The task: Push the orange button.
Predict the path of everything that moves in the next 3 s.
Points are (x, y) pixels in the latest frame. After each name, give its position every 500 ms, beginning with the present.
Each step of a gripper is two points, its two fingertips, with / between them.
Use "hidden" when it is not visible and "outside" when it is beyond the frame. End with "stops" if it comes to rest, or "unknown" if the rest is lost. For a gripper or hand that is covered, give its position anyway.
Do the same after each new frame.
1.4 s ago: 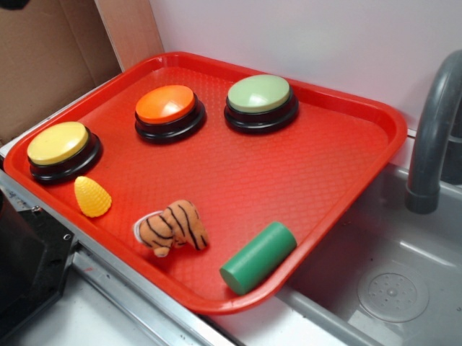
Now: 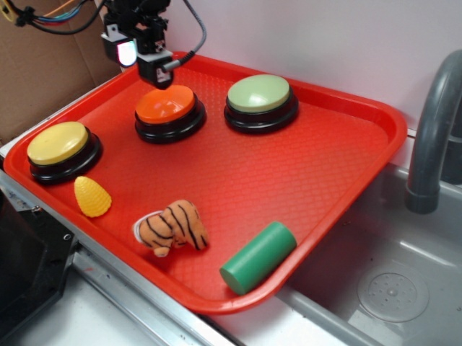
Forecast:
robot's right gripper: (130, 72)/(160, 90) (147, 101)/(175, 121) (132, 90)/(162, 109) (116, 69)/(146, 87) (114, 52)/(144, 70) (104, 36)/(137, 55) (98, 23)/(130, 41)

